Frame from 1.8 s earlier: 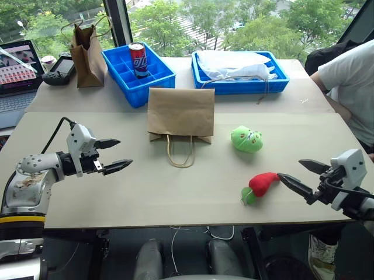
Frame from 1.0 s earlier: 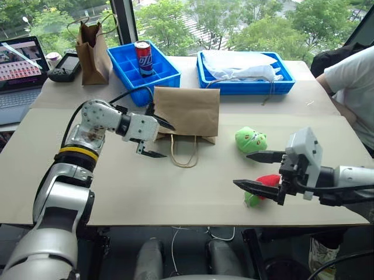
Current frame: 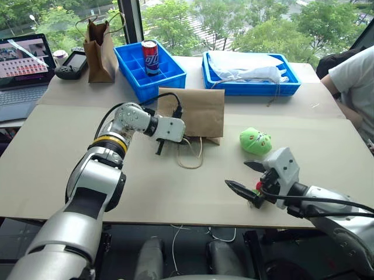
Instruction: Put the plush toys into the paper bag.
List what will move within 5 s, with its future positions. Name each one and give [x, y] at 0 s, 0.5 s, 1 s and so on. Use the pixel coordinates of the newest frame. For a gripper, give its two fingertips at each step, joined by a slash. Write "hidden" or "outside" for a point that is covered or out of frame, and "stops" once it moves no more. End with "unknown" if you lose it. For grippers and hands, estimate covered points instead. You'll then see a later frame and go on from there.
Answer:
brown paper bag: [191, 116] [193, 127] [195, 130] [193, 126] [193, 123] [196, 123] [199, 124] [201, 122] [201, 121] [198, 125] [197, 126]
left gripper: [190, 140]/[188, 143] [207, 151]/[206, 153] [215, 148]/[214, 151] [210, 122]/[209, 124] [205, 101]/[204, 104] [204, 94]/[203, 96] [203, 86]/[202, 87] [213, 97]/[212, 99] [216, 99]/[215, 101] [213, 101]/[212, 103] [203, 92]/[202, 94]
right gripper: [224, 181]/[243, 162] [214, 185]/[224, 177] [198, 161]/[203, 158] [193, 153]/[195, 151] [195, 155]/[197, 154] [197, 159]/[199, 158] [199, 163]/[201, 162] [213, 148]/[215, 147] [226, 138]/[227, 136] [216, 127]/[218, 125] [208, 138]/[211, 137]

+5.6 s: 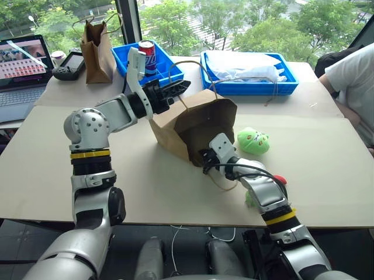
brown paper bag: [196, 127] [223, 136] [218, 134] [182, 113] [178, 126] [179, 127] stops
red chili plush toy: [263, 188] [263, 188] [263, 188] [263, 188] [263, 188] [263, 188] [263, 188] [260, 184] [244, 150] [196, 138] hidden
green plush toy: [252, 141] hidden [262, 144] stops
left gripper: [191, 81]/[190, 83] [204, 86]/[204, 88] [199, 79]/[199, 81] [186, 55]/[186, 57] [202, 104]/[201, 107] [203, 108]/[203, 110] [206, 108]/[206, 110] [206, 107]/[205, 110] [206, 107]/[206, 108] [212, 104]/[211, 105] [211, 102]/[210, 105]
right gripper: [199, 152]/[202, 150] [258, 162]/[270, 144] [252, 159]/[268, 136] [204, 149]/[220, 130] [200, 152]/[213, 137] [219, 149]/[237, 137] [259, 174]/[273, 154] [262, 187]/[267, 169] [248, 155]/[251, 150] [204, 140]/[208, 133] [224, 136]/[239, 118]

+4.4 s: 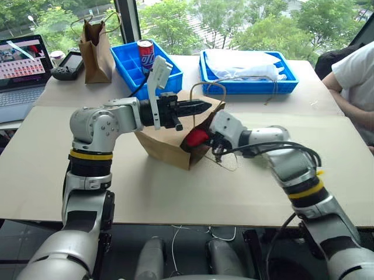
brown paper bag: [179, 129] [180, 129] [180, 129] [180, 130] [181, 130] [182, 131] [181, 131] [181, 131] [187, 133] [198, 135] [198, 137]
green plush toy: [261, 143] [261, 143] [259, 144] [249, 130] [223, 134] [206, 136] [199, 137] [198, 136] [200, 125] [205, 120] hidden
left gripper: [212, 104]/[212, 106] [211, 103]/[210, 105] [211, 103]/[210, 105] [213, 103]/[212, 105] [214, 100]/[214, 102] [211, 98]/[211, 100] [210, 98]/[210, 100] [210, 98]/[210, 100] [214, 86]/[213, 87] [213, 71]/[213, 73] [207, 85]/[206, 88]
right gripper: [200, 141]/[202, 136] [220, 136]/[233, 121] [242, 142]/[253, 128] [245, 133]/[251, 125] [224, 136]/[231, 126] [210, 136]/[224, 119] [215, 162]/[227, 140] [223, 168]/[228, 157] [222, 133]/[224, 130] [221, 98]/[223, 95] [215, 115]/[217, 113]

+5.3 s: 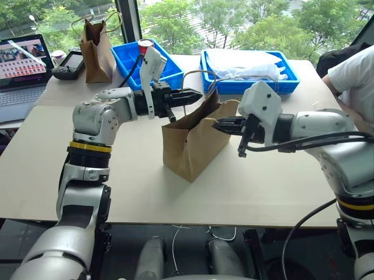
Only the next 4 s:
brown paper bag: [198, 138] [198, 138] [198, 138] [199, 138] [203, 140] [208, 143] [211, 137] [200, 147] [194, 145]
left gripper: [203, 94]/[202, 96] [174, 54]/[186, 73] [153, 93]/[160, 114] [164, 127]/[173, 146] [181, 137]/[189, 153] [185, 142]/[188, 146] [182, 133]/[183, 135] [168, 131]/[169, 139] [158, 118]/[159, 134]
right gripper: [212, 125]/[213, 123] [219, 93]/[240, 55] [231, 127]/[241, 104] [209, 147]/[210, 145] [195, 140]/[197, 138] [197, 138]/[198, 136] [224, 163]/[226, 161] [255, 179]/[256, 177] [260, 178]/[261, 176]

